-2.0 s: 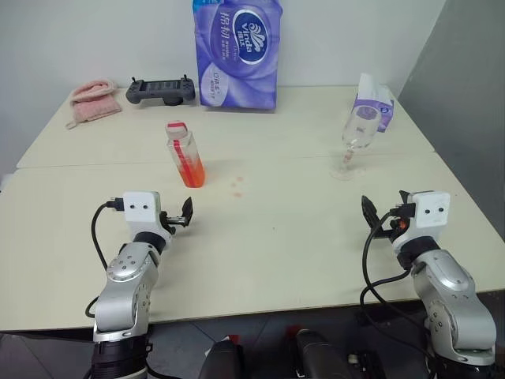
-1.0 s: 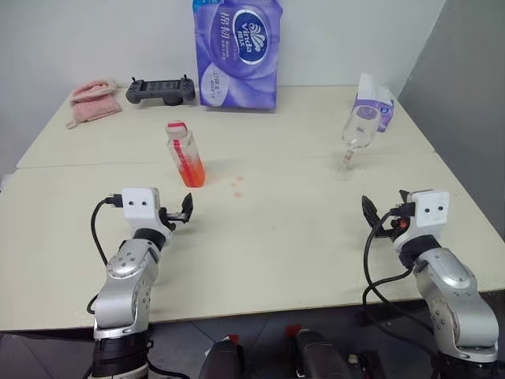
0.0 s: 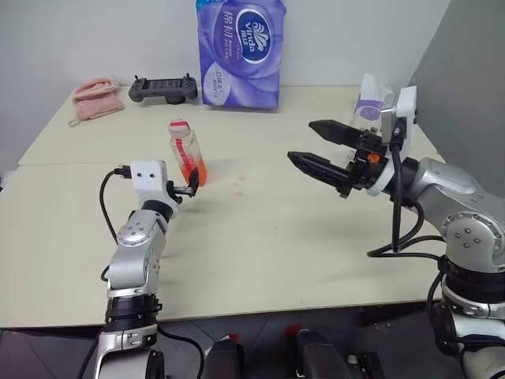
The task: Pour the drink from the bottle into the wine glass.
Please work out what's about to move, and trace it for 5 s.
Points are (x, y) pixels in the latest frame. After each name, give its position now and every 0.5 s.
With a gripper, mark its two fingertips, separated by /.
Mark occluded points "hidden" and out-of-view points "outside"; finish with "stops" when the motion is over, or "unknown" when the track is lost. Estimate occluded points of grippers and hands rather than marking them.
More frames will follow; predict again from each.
clear bottle of orange drink: (187, 157) (187, 157) (187, 157) (187, 157) (187, 157) (187, 157) (187, 157) (189, 156) (254, 181) (276, 194) (279, 196)
white bottle cap with red stripe: (177, 128) (177, 128) (177, 128) (177, 128) (177, 128) (177, 128) (180, 126) (178, 126) (253, 149) (279, 163) (282, 165)
left gripper: (154, 167)/(196, 167) (162, 152)/(204, 153) (165, 141)/(207, 143) (166, 138)/(208, 139) (166, 136)/(208, 137) (166, 136)/(208, 137) (170, 134)/(205, 134) (174, 134)/(197, 133) (256, 156)/(270, 168) (283, 170)/(294, 188) (286, 172)/(297, 190)
right gripper: (287, 154)/(309, 124) (284, 154)/(307, 126) (285, 151)/(309, 123) (284, 165)/(307, 136) (283, 173)/(305, 141) (282, 177)/(302, 145) (282, 177)/(302, 145) (283, 176)/(305, 144) (269, 172)/(291, 143) (261, 171)/(286, 143) (265, 166)/(280, 149)

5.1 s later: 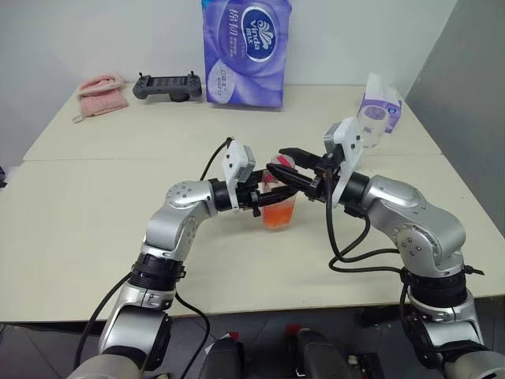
clear bottle of orange drink: (279, 196) (279, 199) (280, 201) (287, 194) (289, 198) (289, 199) (288, 194) (288, 196) (287, 202) (284, 200) (284, 199)
left gripper: (286, 172)/(297, 190) (288, 175)/(299, 194) (291, 177)/(301, 196) (295, 170)/(306, 189) (298, 174)/(309, 193) (299, 175)/(310, 195) (296, 171)/(307, 189) (297, 172)/(307, 191) (299, 178)/(309, 199) (296, 177)/(305, 197) (295, 176)/(305, 196)
right gripper: (266, 165)/(279, 151) (281, 177)/(294, 152) (290, 184)/(304, 151) (270, 164)/(287, 145) (276, 170)/(285, 149) (275, 176)/(288, 148) (269, 170)/(293, 144) (275, 169)/(287, 150) (288, 189)/(294, 159) (282, 186)/(302, 152) (268, 171)/(286, 148)

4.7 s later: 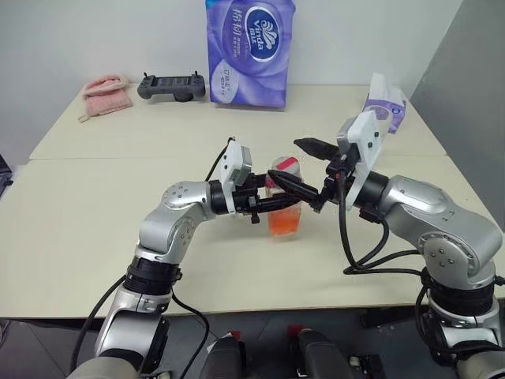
clear bottle of orange drink: (284, 200) (284, 199) (291, 202) (288, 199) (287, 198) (286, 198) (285, 197) (285, 196) (286, 194) (287, 194) (281, 184)
white bottle cap with red stripe: (286, 167) (286, 167) (294, 169) (291, 167) (289, 166) (288, 165) (287, 165) (311, 157) (341, 147) (363, 201) (366, 216)
left gripper: (295, 176)/(305, 197) (295, 175)/(305, 196) (303, 179)/(313, 199) (299, 176)/(309, 197) (297, 175)/(307, 195) (296, 174)/(306, 195) (295, 174)/(305, 194) (296, 173)/(306, 192) (297, 171)/(308, 190) (298, 171)/(308, 190) (290, 161)/(302, 179)
right gripper: (267, 172)/(294, 141) (269, 171)/(282, 153) (290, 183)/(295, 154) (282, 178)/(299, 145) (277, 172)/(299, 140) (273, 173)/(295, 142) (267, 175)/(290, 145) (296, 161)/(312, 142) (327, 146)/(343, 136) (345, 197)/(373, 191) (331, 198)/(362, 183)

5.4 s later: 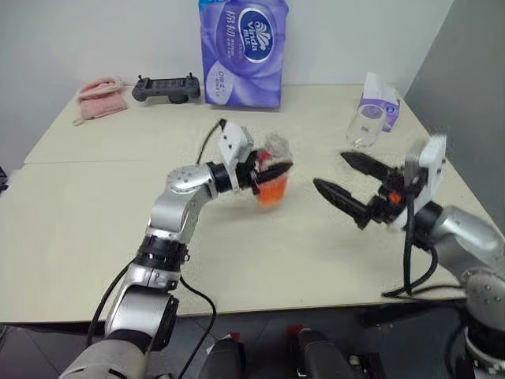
clear bottle of orange drink: (273, 171) (219, 136) (192, 143) (190, 154) stops
clear wine glass: (364, 140) (364, 140) (364, 140) (364, 140) (364, 140) (364, 140) (364, 140) (364, 140) (364, 140) (365, 139) (349, 138)
left gripper: (279, 149)/(293, 163) (210, 116)/(233, 119) (177, 123)/(201, 123) (174, 143)/(200, 142) (171, 165)/(204, 165) (167, 186)/(208, 187) (224, 180)/(251, 202) (239, 168)/(261, 191) (242, 163)/(264, 186) (241, 162)/(264, 185) (228, 172)/(253, 193)
right gripper: (313, 180)/(341, 153) (292, 150)/(315, 120) (286, 152)/(309, 124) (287, 155)/(310, 128) (289, 168)/(313, 141) (291, 180)/(315, 155) (336, 180)/(370, 168) (347, 165)/(382, 159) (341, 160)/(376, 155) (347, 159)/(366, 155) (337, 158)/(344, 156)

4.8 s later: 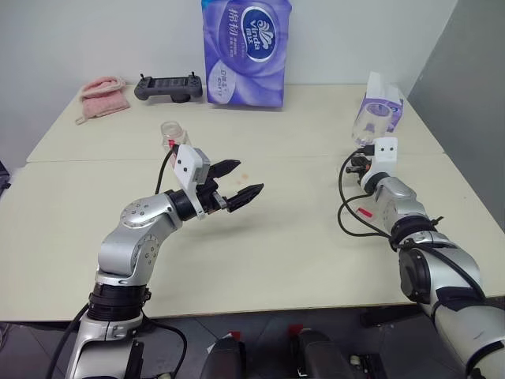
clear wine glass: (366, 138) (323, 138) (284, 144) (269, 152) stops
left gripper: (241, 162)/(264, 184) (210, 188)/(236, 207) (184, 208)/(214, 224) (177, 213)/(208, 228) (176, 210)/(208, 224) (168, 203)/(201, 214) (153, 192)/(189, 199) (150, 176)/(187, 180) (154, 167)/(192, 170) (159, 158)/(198, 159) (169, 157)/(195, 158)
right gripper: (353, 158)/(360, 156) (313, 157)/(320, 155) (277, 164)/(284, 161) (264, 172)/(271, 168) (254, 182)/(274, 168) (262, 192)/(286, 169) (284, 204)/(302, 174) (286, 207)/(303, 172) (286, 201)/(304, 168) (285, 195)/(304, 163) (285, 192)/(306, 160)

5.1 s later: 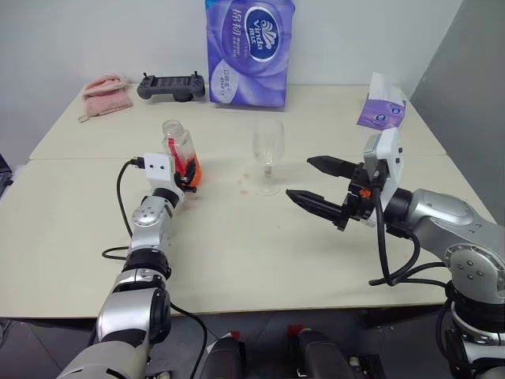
clear bottle of orange drink: (182, 154) (193, 139) (213, 119) (227, 107) (230, 105) (230, 104) (230, 98) (230, 96) stops
left gripper: (171, 157)/(194, 158) (181, 142)/(204, 144) (202, 115)/(221, 126) (216, 97)/(230, 115) (219, 92)/(227, 113) (222, 91)/(227, 113) (223, 86)/(225, 109) (223, 84)/(223, 107) (224, 80)/(222, 104) stops
right gripper: (286, 191)/(307, 159) (285, 182)/(309, 153) (289, 170)/(316, 143) (291, 164)/(320, 137) (291, 160)/(321, 133) (293, 150)/(325, 123) (293, 149)/(325, 121) (294, 147)/(327, 120) (296, 145)/(330, 119) stops

